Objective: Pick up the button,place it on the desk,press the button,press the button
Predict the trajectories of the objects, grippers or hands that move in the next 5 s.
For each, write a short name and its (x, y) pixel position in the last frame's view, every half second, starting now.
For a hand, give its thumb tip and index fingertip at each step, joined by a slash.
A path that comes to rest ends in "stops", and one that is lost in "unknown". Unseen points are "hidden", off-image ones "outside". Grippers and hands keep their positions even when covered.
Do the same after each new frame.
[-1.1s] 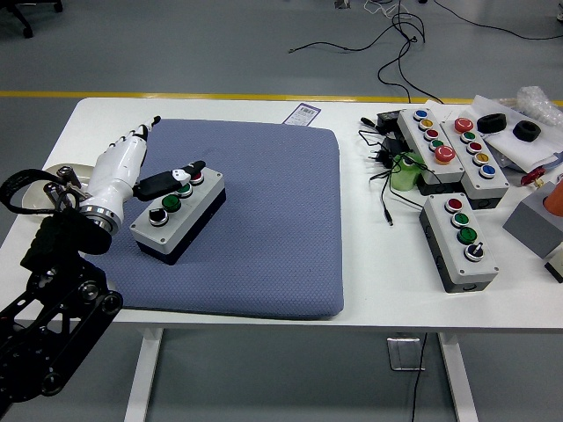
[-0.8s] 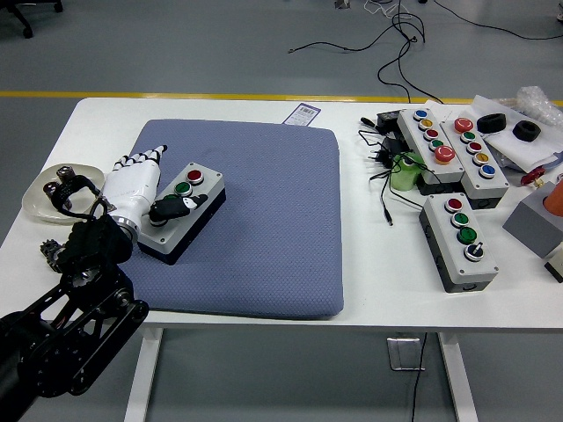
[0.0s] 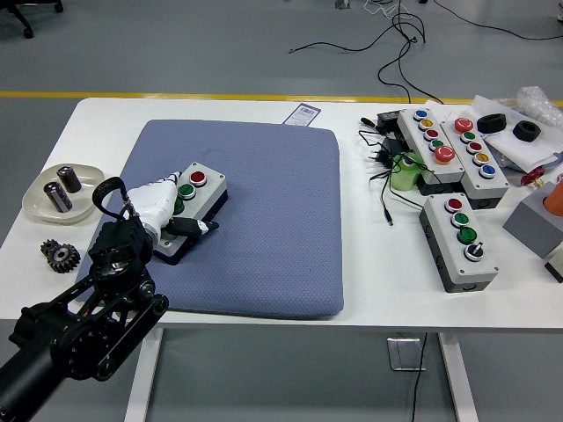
grey push-button box: (180, 213) (179, 211) (176, 215) (200, 219) (227, 227) (224, 234) (220, 236) (220, 236) (220, 236) (219, 237) (218, 240)
white five-fingered robot hand: (216, 225)/(179, 174) (207, 207)/(172, 175) (201, 217)/(166, 183) (220, 229)/(203, 185) (240, 248)/(245, 194) (238, 254)/(247, 200) (240, 248)/(252, 186) (255, 211)/(244, 171) (252, 214)/(237, 198) (245, 226)/(232, 210) (241, 238)/(228, 222)

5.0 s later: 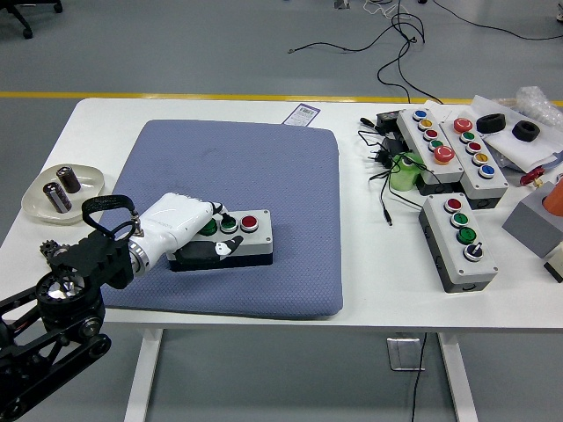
white five-fingered robot hand: (241, 238)/(228, 222) (266, 226)/(252, 210) (264, 235)/(250, 219) (224, 174)/(212, 157) (165, 94)/(157, 80) (132, 106)/(128, 106) (140, 116)/(138, 108) (144, 117)/(142, 108) (148, 120)/(146, 110) stops

